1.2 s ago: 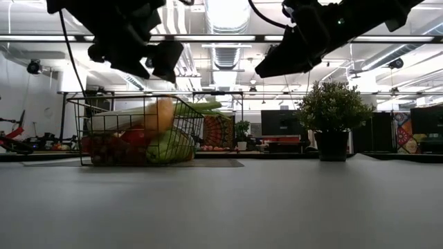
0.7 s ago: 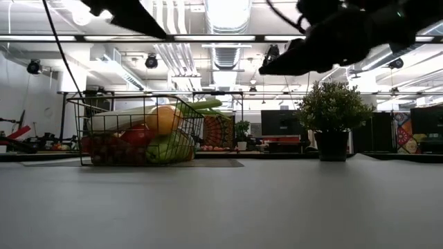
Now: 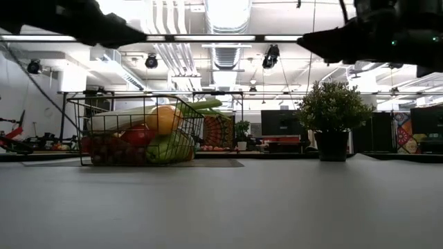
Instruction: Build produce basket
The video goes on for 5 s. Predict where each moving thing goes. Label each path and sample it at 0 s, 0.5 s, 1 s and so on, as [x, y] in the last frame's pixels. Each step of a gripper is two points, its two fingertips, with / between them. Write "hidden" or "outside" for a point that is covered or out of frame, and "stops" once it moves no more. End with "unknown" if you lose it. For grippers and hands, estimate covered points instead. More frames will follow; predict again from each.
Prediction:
robot's left gripper: [147, 35]/[141, 32] [111, 33]/[111, 33] [105, 54]/[105, 54] [108, 61]/[108, 61] [109, 69]/[109, 69] [109, 77]/[109, 77] [109, 83]/[109, 83] [109, 88]/[109, 88] [109, 93]/[109, 93] stops
robot's right gripper: [301, 36]/[296, 39] [320, 28]/[318, 30] [341, 40]/[337, 40] [340, 57]/[339, 57] [338, 65]/[336, 64] stops

